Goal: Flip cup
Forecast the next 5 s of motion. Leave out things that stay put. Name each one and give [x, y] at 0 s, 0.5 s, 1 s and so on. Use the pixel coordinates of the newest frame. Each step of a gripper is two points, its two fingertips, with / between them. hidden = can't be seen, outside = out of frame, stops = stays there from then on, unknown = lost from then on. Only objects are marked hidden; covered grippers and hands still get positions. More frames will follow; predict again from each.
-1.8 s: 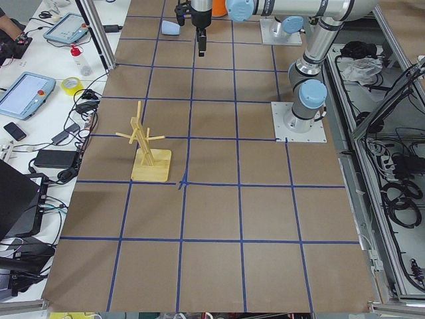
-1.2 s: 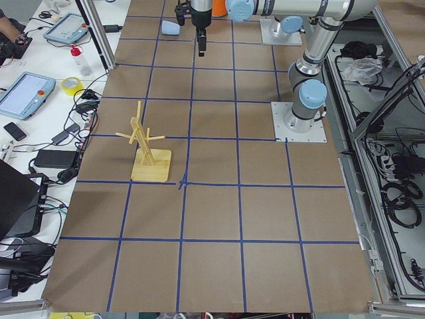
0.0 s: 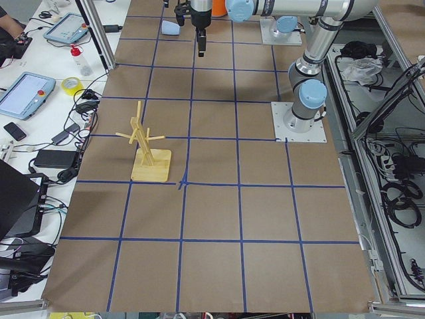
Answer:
light blue cup: [171, 28] [171, 28] [171, 28] [171, 28] [171, 28] [172, 26] [175, 30] [181, 44] [189, 64] [190, 68] [191, 70]
robot's left gripper: [201, 57]/[199, 44] [201, 57]/[199, 43] [201, 57]/[199, 44] [201, 58]/[198, 44] [201, 58]/[198, 45] [201, 58]/[198, 45] [200, 62]/[197, 49] [199, 70]/[196, 56] stops
robot's right gripper: [167, 8]/[170, 0] [164, 20]/[167, 13] [165, 27]/[168, 19] [165, 32]/[167, 25] [166, 34]/[167, 28] [167, 29]/[166, 23] [179, 43]/[171, 36] [190, 57]/[178, 53] [197, 72]/[184, 69] [199, 74]/[186, 71] [200, 74]/[186, 71]

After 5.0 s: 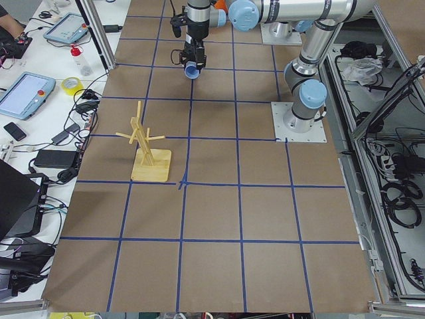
light blue cup: [191, 70] [191, 71] [191, 72] [191, 73] [191, 73] [191, 73] [191, 73] [191, 73] [187, 74] [180, 76] [173, 77]
robot's left gripper: [199, 70]/[196, 56] [200, 70]/[196, 57] [198, 71]/[195, 57] [190, 69]/[188, 53] [186, 70]/[185, 53] [188, 74]/[187, 58] [190, 76]/[189, 61] [192, 77]/[191, 63] [192, 74]/[191, 67] [184, 69]/[184, 67] [175, 70]/[175, 69]
robot's right gripper: [200, 74]/[185, 71] [201, 74]/[187, 71] [201, 57]/[185, 54] [201, 21]/[187, 16] [197, 2]/outside outside outside outside stops

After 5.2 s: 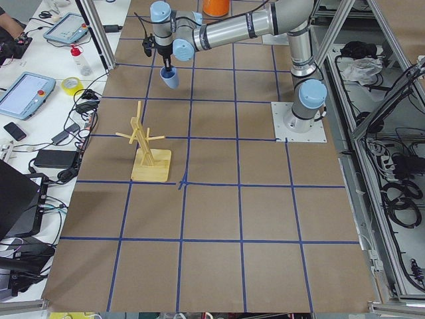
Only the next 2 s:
light blue cup: [170, 78] [165, 90] [161, 102] [160, 107] [161, 108]
robot's left gripper: [169, 71]/[169, 71] [157, 87]/[157, 86] [157, 99]/[157, 98] [159, 102]/[158, 98] [164, 94]/[163, 81]

